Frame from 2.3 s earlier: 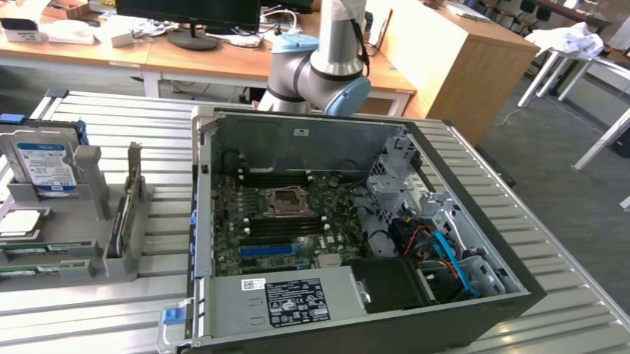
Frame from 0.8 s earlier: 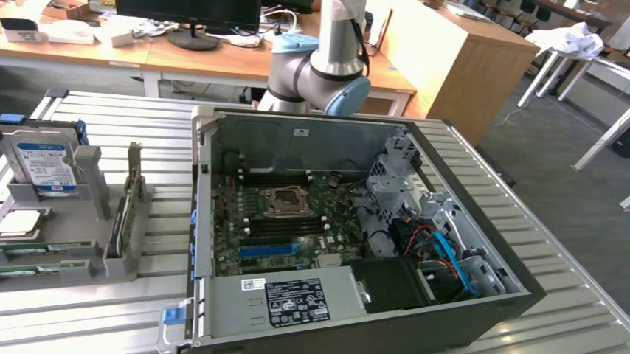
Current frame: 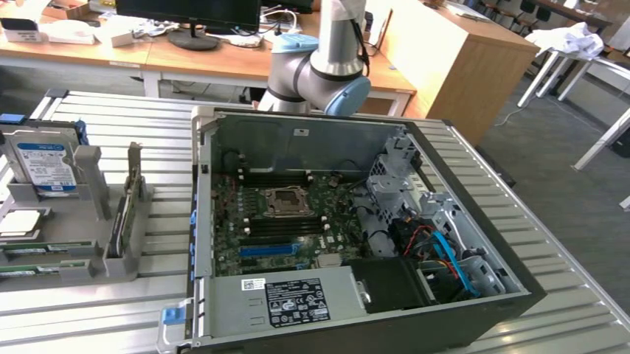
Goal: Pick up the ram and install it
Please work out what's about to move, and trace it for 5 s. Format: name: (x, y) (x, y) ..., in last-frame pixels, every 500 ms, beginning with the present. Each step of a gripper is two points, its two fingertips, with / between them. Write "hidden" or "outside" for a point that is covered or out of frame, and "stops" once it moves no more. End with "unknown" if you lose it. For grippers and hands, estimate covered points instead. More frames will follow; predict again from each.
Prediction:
gripper: outside outside (1, 156)/outside (3, 160)/outside (5, 164)/outside (7, 168)/outside (9, 172)/outside (11, 176)/(2, 191) (13, 179)/(4, 195) (15, 183)/(6, 199) (16, 187)/(8, 202)

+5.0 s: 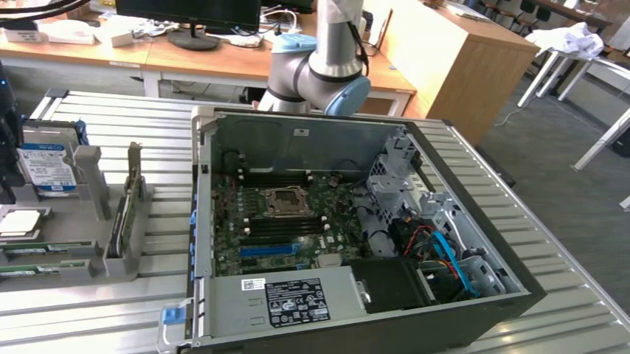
gripper: (16, 187)/(8, 202) (18, 191)/(10, 206) (20, 194)/(12, 210) (22, 199)/(14, 214) (24, 202)/(16, 218) (25, 205)/(18, 221) (27, 208)/(19, 223) (28, 210)/(21, 226) (28, 211)/(21, 226) (26, 215)/(18, 231) (23, 220)/(15, 236)

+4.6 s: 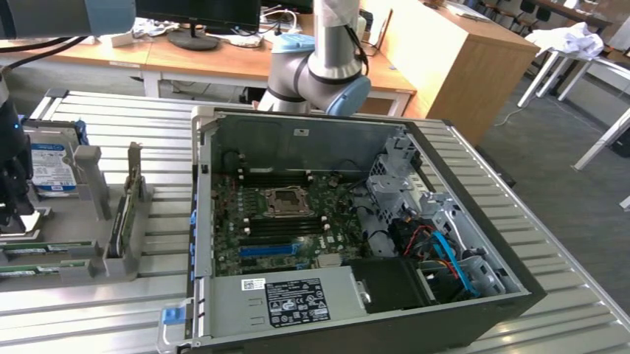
gripper: (25, 216)/(18, 232) (22, 221)/(14, 238) (19, 227)/(11, 244) (18, 229)/(10, 246) (19, 230)/(11, 247) (21, 233)/(13, 250) (23, 237)/(15, 254) (24, 240)/(17, 257) (24, 242)/(16, 259) stops

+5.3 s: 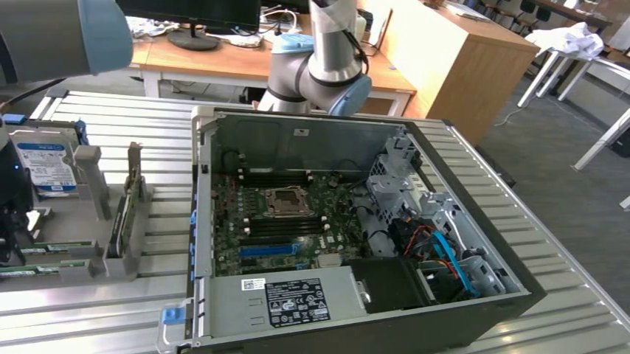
gripper: (26, 247)/(18, 264) (27, 250)/(20, 267) (29, 253)/(22, 270) (31, 256)/(24, 273) (31, 257)/(24, 274) (33, 258)/(26, 275) (37, 258)/(30, 275) (42, 259)/(35, 276) stops

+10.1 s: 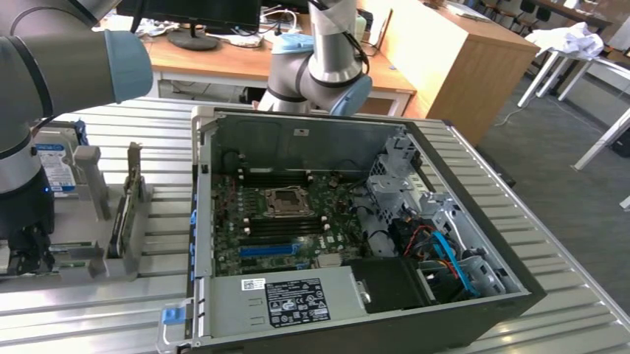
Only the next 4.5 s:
green RAM stick: (35, 269) (35, 269) (35, 269) (35, 267) (35, 264) (32, 256) (30, 250) (27, 242) (23, 234) (21, 227)
gripper: (45, 268)/(45, 269) (45, 268)/(45, 269) (45, 267)/(44, 268) (43, 265)/(43, 266) (41, 261)/(41, 262) (39, 255)/(38, 257) (35, 248)/(34, 249) (31, 240)/(30, 241) (26, 231)/(25, 232) (21, 222)/(21, 223)

